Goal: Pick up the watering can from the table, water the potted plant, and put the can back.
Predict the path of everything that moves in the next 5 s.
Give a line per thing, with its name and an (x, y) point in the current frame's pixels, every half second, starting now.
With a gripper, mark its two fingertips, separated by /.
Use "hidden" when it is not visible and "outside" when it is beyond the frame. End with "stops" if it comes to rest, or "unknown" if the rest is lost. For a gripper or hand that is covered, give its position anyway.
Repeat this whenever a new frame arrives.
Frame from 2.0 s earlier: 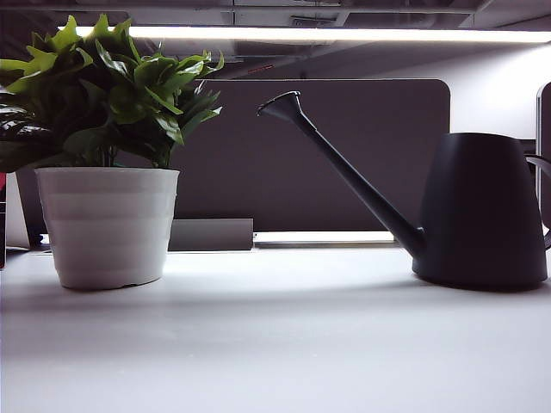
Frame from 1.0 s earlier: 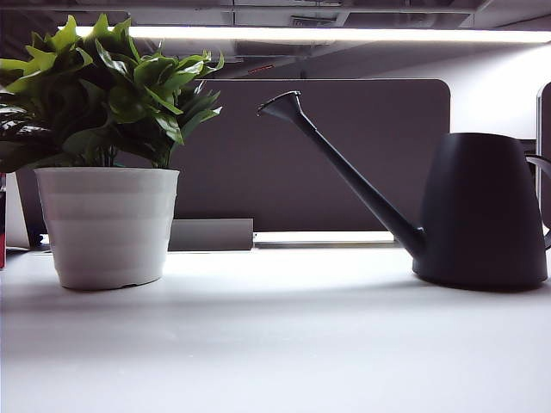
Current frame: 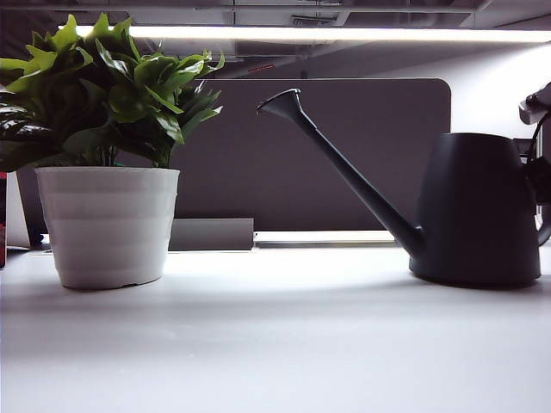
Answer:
black watering can: (454, 206) (455, 204) (448, 204) (447, 198) (453, 193) (413, 191) (403, 191) (395, 192) (384, 195) (380, 200) (380, 202)
robot's left gripper: outside outside (201, 7)/(201, 7) (202, 9)/(202, 9) (202, 11)/(202, 11) outside outside outside outside outside outside
robot's right gripper: (531, 201)/outside (531, 182)/(540, 178) (501, 170)/(519, 159) (515, 158)/(517, 156) (491, 187)/(493, 186) (452, 155)/(454, 155) (462, 130)/(465, 131) (397, 111)/(400, 112) (308, 135)/(311, 136) (293, 163)/(296, 164) (290, 136)/(293, 136)

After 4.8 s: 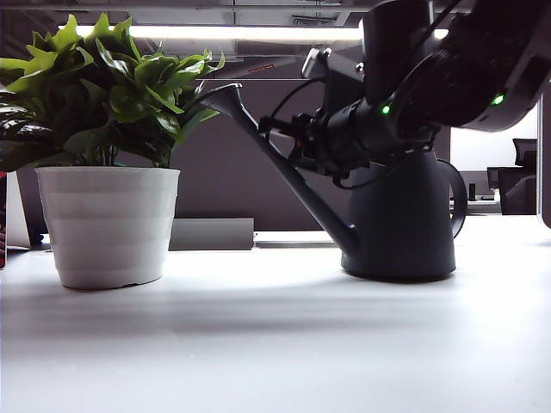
black watering can: (380, 202) (380, 202) (380, 202) (380, 202) (379, 202) (373, 199) (364, 193) (378, 105) (372, 51) (362, 7) (352, 52)
robot's left gripper: outside outside outside (281, 28)/(281, 28) (291, 41)/(291, 41) (293, 42)/(293, 42) (292, 50)/(292, 50) (247, 9)/(247, 9) outside outside outside
robot's right gripper: (282, 157)/(284, 157) (360, 23)/(363, 23) (531, 97)/(533, 96) (477, 185)/(511, 172) (449, 196)/(482, 182) (427, 186)/(459, 171) (413, 191)/(415, 189) (432, 130)/(435, 129) outside outside outside

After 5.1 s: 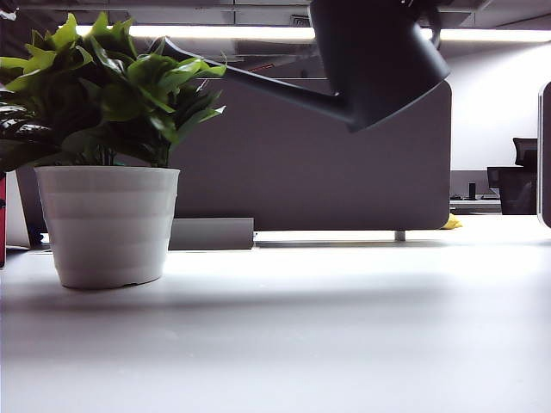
black watering can: (350, 59) (335, 51) (319, 47) (303, 55) (300, 48) (300, 40) (311, 20) (332, 0) (371, 74) (392, 126) (399, 168)
robot's left gripper: (6, 1)/(6, 1) outside outside outside outside outside outside outside outside outside outside
robot's right gripper: (404, 2)/outside outside outside outside outside outside outside outside (456, 84)/(461, 83) (505, 122)/(510, 120) (484, 174)/(489, 172)

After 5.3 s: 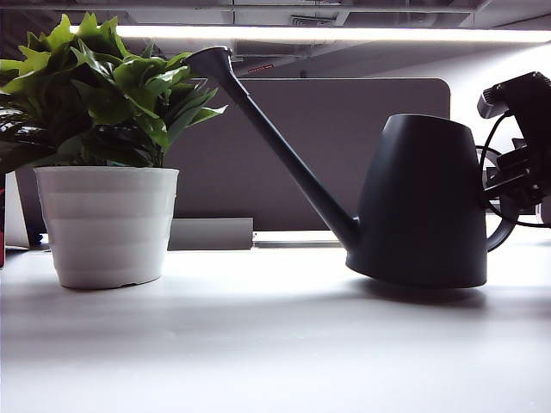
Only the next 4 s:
robot's right gripper: (481, 183)/(485, 181) (474, 187)/(478, 185) (466, 192)/(486, 183) (483, 179)/(511, 168) (535, 23)/(538, 24) outside outside outside outside

